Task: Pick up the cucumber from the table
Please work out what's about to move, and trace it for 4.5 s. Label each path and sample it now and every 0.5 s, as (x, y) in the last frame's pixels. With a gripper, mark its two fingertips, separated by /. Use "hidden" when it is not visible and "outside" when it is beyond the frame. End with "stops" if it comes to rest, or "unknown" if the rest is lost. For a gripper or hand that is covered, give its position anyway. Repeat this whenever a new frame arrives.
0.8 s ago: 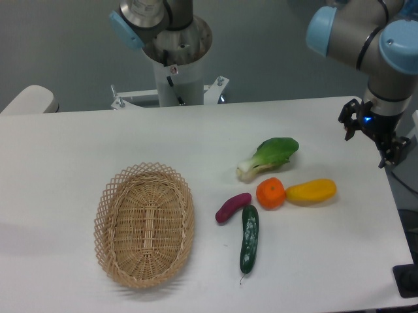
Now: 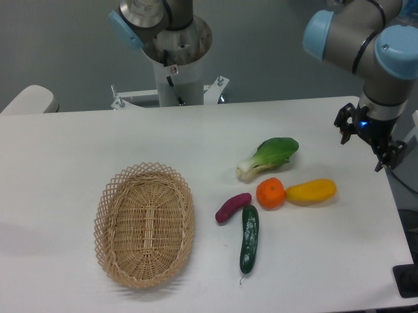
dark green cucumber: (250, 239) (250, 239) (250, 239) (250, 239) (250, 239) (250, 239) (250, 239) (272, 215) (295, 192) (307, 179)
black robot gripper: (343, 143)/(377, 170) (310, 169)/(346, 191) (278, 195)/(316, 211) (246, 220)/(285, 232) (245, 227)/(276, 236) (244, 233)/(268, 239) (243, 239)/(259, 243) (265, 214)/(281, 219) (288, 188)/(303, 195) (300, 174)/(315, 182)

